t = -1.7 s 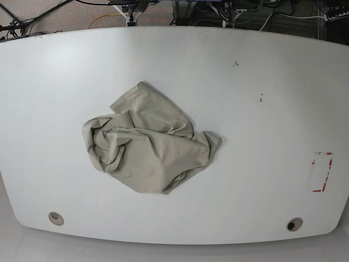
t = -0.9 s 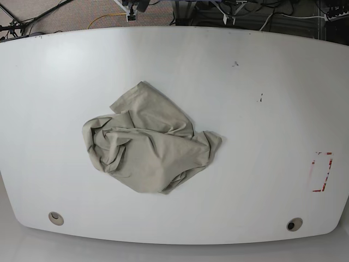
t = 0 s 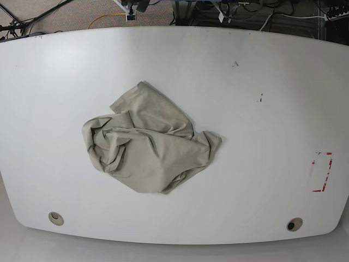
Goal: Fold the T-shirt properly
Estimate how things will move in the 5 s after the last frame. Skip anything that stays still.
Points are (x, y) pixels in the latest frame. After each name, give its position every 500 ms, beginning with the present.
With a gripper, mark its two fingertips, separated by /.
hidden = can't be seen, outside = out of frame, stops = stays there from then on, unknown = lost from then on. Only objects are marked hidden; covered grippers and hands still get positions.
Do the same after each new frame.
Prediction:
robot's left gripper: (221, 3)/(208, 2) (223, 4)/(210, 3) (236, 10)/(223, 8) (236, 7)/(223, 5) (245, 8)/(232, 6) (251, 13)/(237, 11) (252, 3)/(238, 1) outside outside (290, 23)/(272, 19) (288, 43)/(269, 41)
robot's right gripper: (134, 5)/(133, 5) outside (140, 18)/(139, 17) (138, 12)/(137, 12) (138, 12)/(137, 12) (140, 9)/(139, 9) (138, 0)/(137, 0) outside outside (120, 12)/(119, 12) (104, 55)/(103, 55)

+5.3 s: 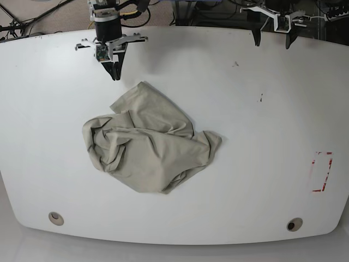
beige T-shirt: (150, 142) (150, 142) (150, 142) (150, 142) (150, 142) (151, 141) (148, 136) stops
robot's left gripper: (288, 49)/(263, 47) (285, 68)/(254, 65) (276, 81)/(245, 78) (261, 91)/(231, 84) (261, 111)/(231, 103) (262, 121)/(231, 112) (260, 116)/(230, 108) (260, 120)/(230, 113) (260, 120)/(230, 113) (260, 120)/(230, 113) (260, 125)/(231, 118)
robot's right gripper: (116, 80)/(114, 80) (136, 121)/(124, 122) (137, 155)/(125, 158) (127, 170)/(115, 172) (112, 169)/(100, 168) (105, 153)/(94, 152) (103, 139)/(93, 138) (111, 152)/(94, 151) (113, 166)/(98, 165) (109, 159)/(95, 157) (111, 157)/(104, 157)

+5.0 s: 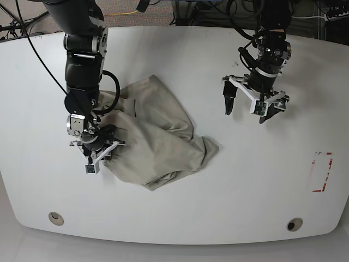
beige T-shirt: (147, 135) (148, 134) (147, 134) (147, 134) (147, 135) (162, 148) (177, 183) (207, 224) (191, 196) (202, 160) (196, 149)
robot's left gripper: (260, 125)/(231, 118) (260, 150)/(231, 144) (238, 154)/(212, 145) (220, 157)/(196, 148) (207, 158)/(205, 157) (237, 184)/(236, 183) (271, 218)/(270, 217) outside (298, 206)/(296, 205) (277, 124)/(276, 123) (294, 106)/(284, 98)
robot's right gripper: (111, 157)/(104, 157) (111, 157)/(110, 157) (107, 165)/(106, 165) (106, 163)/(104, 163) (104, 164)/(102, 164) (96, 196)/(95, 196) (89, 250)/(87, 251) outside (96, 233)/(94, 234) (105, 162)/(103, 162) (100, 132)/(98, 132)

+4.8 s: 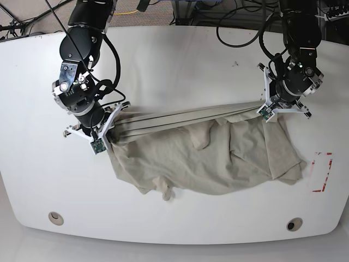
beige T-shirt: (204, 150) (183, 148) stops
robot's left gripper: (275, 107)/(273, 106) (309, 121)/(284, 102) (302, 143)/(276, 132) (290, 140)/(266, 134) (287, 141)/(264, 137) (288, 150)/(265, 146) (281, 153)/(258, 149) (278, 152)/(260, 148) (270, 150)/(270, 150) (291, 162)/(291, 162) (294, 154)/(276, 149)
robot's right gripper: (108, 141)/(106, 142) (103, 132)/(102, 133) (105, 133)/(103, 133) (105, 132)/(104, 133) (105, 132)/(103, 133) (105, 132)/(104, 133) (105, 132)/(104, 133) (105, 132)/(104, 133) (105, 132)/(104, 133) (105, 136)/(103, 137) (108, 137)/(106, 137)

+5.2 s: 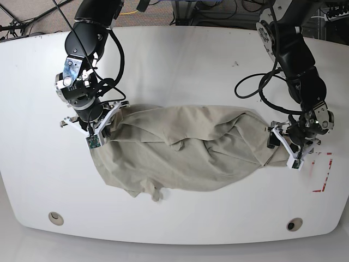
beige T-shirt: (183, 148) (183, 148) (183, 149) (185, 149) (191, 154) (194, 193) (194, 189) (194, 186) (200, 155) (208, 127) (209, 111)
robot's left gripper: (290, 156)/(272, 152) (278, 152)/(261, 149) (270, 151)/(269, 151) (287, 159)/(286, 158) (308, 182)/(307, 182) (332, 226)/(331, 226) outside outside (330, 169)/(330, 169) (333, 106)/(332, 106) (332, 95)/(331, 95)
robot's right gripper: (107, 136)/(105, 137) (107, 137)/(106, 137) (107, 137)/(106, 137) (107, 137)/(106, 137) (94, 169)/(93, 170) (57, 226)/(55, 226) outside (52, 241)/(50, 242) (74, 168)/(72, 168) (84, 118)/(82, 118) (96, 92)/(95, 92)

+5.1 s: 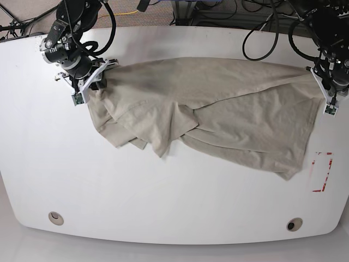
beige T-shirt: (208, 108) (208, 108) (208, 108) (208, 108) (208, 108) (209, 106) (208, 106) (204, 104) (202, 102) (200, 104) (195, 111)
robot's left gripper: (332, 95)/(331, 95) (332, 94)/(331, 94) (332, 94)/(332, 94) (332, 95)/(332, 95) (329, 101)/(328, 101) (324, 104)/(324, 104) (331, 121)/(330, 120) (333, 125)/(332, 125) (321, 122)/(320, 122) (323, 135)/(323, 135) (306, 160)/(305, 160)
robot's right gripper: (103, 88)/(98, 89) (110, 93)/(94, 98) (117, 118)/(103, 122) (126, 113)/(113, 117) (126, 115)/(124, 116) (133, 86)/(132, 87) (122, 84)/(120, 85) (116, 64)/(114, 64) (115, 46)/(114, 46) (110, 69)/(108, 70) (83, 122)/(81, 122)

